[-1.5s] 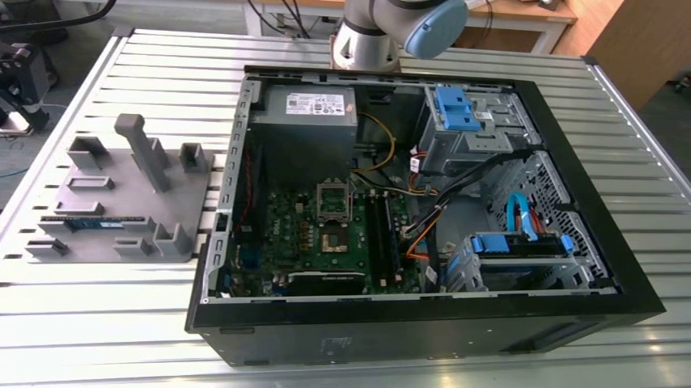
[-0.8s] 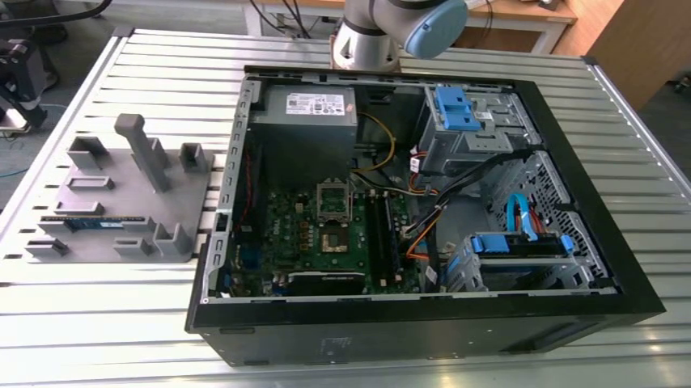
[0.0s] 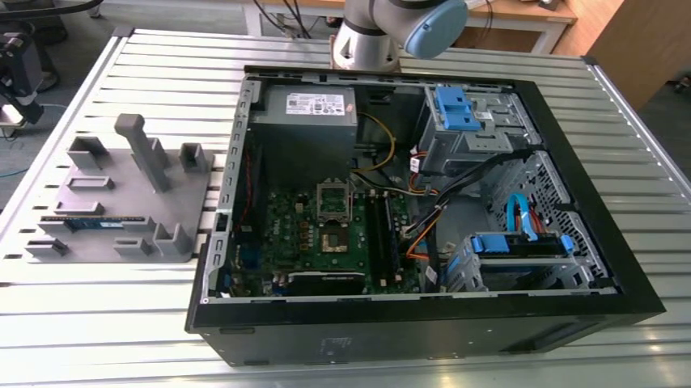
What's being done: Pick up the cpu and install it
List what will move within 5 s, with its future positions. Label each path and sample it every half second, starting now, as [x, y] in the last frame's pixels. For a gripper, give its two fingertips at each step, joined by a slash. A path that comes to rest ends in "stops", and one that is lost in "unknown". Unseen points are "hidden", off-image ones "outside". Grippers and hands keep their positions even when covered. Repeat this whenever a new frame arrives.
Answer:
square silver CPU chip: [9, 115] [7, 113] [5, 111] [3, 108] [1, 105] [0, 102] [0, 101] [0, 101] [0, 100] hidden hidden
gripper: [39, 131]/[5, 131] [38, 131]/[4, 130] [36, 129]/[2, 128] [33, 125]/outside [30, 121]/outside [27, 118]/outside [26, 117]/outside [25, 116]/outside [25, 116]/outside [23, 113]/outside [20, 110]/outside

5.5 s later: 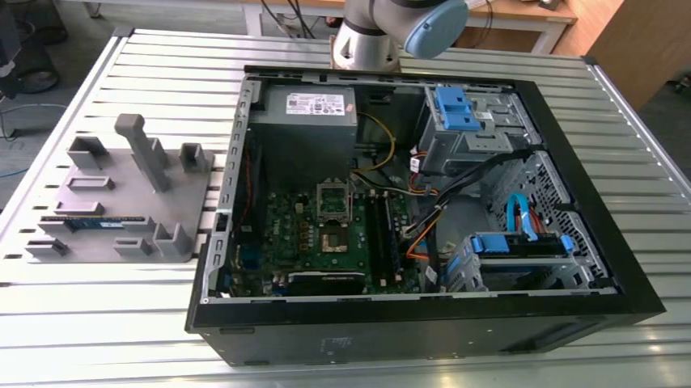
square silver CPU chip: hidden hidden [0, 91] [6, 90] [16, 90] [29, 90] [41, 91] [54, 92] [67, 93] [80, 93] [94, 93]
gripper: [17, 107]/outside [18, 106]/outside [24, 106]/outside [34, 106]/outside [45, 107]/[8, 106] [57, 107]/[20, 106] [69, 107]/[33, 106] [82, 107]/[46, 106] [95, 107]/[59, 106] [108, 107]/[72, 106] [121, 107]/[85, 106]

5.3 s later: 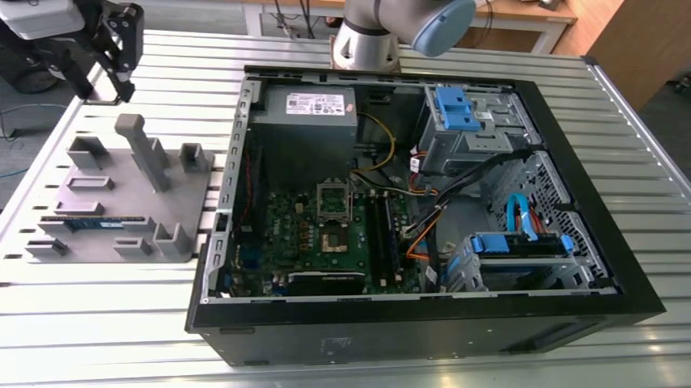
square silver CPU chip: [103, 94] [115, 94] [130, 95] [144, 96] [154, 96] [169, 96] [181, 97] [194, 97] [208, 97] [223, 98] [238, 99]
gripper: [128, 107]/[93, 106] [141, 107]/[106, 106] [154, 107]/[119, 106] [166, 107]/[131, 106] [178, 107]/[144, 106] [191, 107]/[157, 106] [204, 107]/[169, 106] [217, 107]/[183, 106] [230, 107]/[196, 106] [243, 107]/[210, 107] [257, 107]/[223, 107]

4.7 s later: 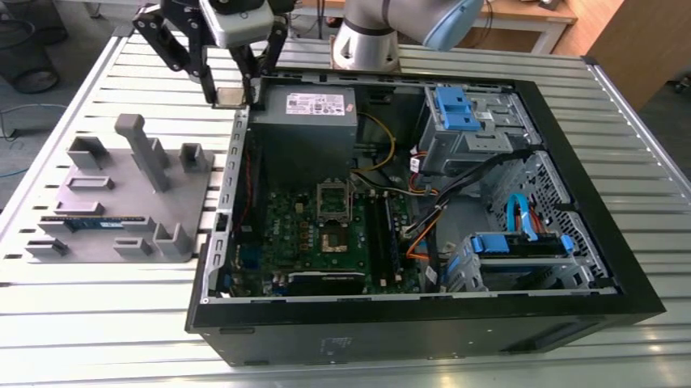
square silver CPU chip: [229, 98] [243, 99] [256, 99] [269, 99] [283, 100] [300, 100] [318, 101] [336, 101] [344, 104] [345, 108] [347, 113]
gripper: [249, 107]/[215, 107] [262, 107]/[228, 107] [275, 107]/[242, 107] [289, 107]/[256, 107] [303, 107]/[270, 107] [316, 107]/[284, 107] [343, 107]/[311, 107] [356, 107]/[324, 107] [367, 107]/[335, 107] stops

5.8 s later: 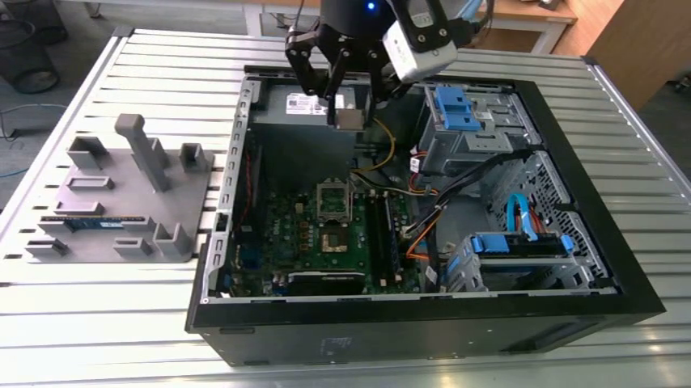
square silver CPU chip: [349, 120] [349, 128] [349, 136] [348, 144] [348, 152] [348, 160] [348, 166] [347, 171] [347, 173] stops
gripper: [368, 125]/[335, 124] [368, 133]/[336, 133] [368, 141]/[336, 141] [368, 149]/[336, 149] [368, 157]/[336, 157] [368, 164]/[336, 164] [367, 171]/[336, 171] [367, 176]/[335, 176] [366, 180]/[335, 179] stops

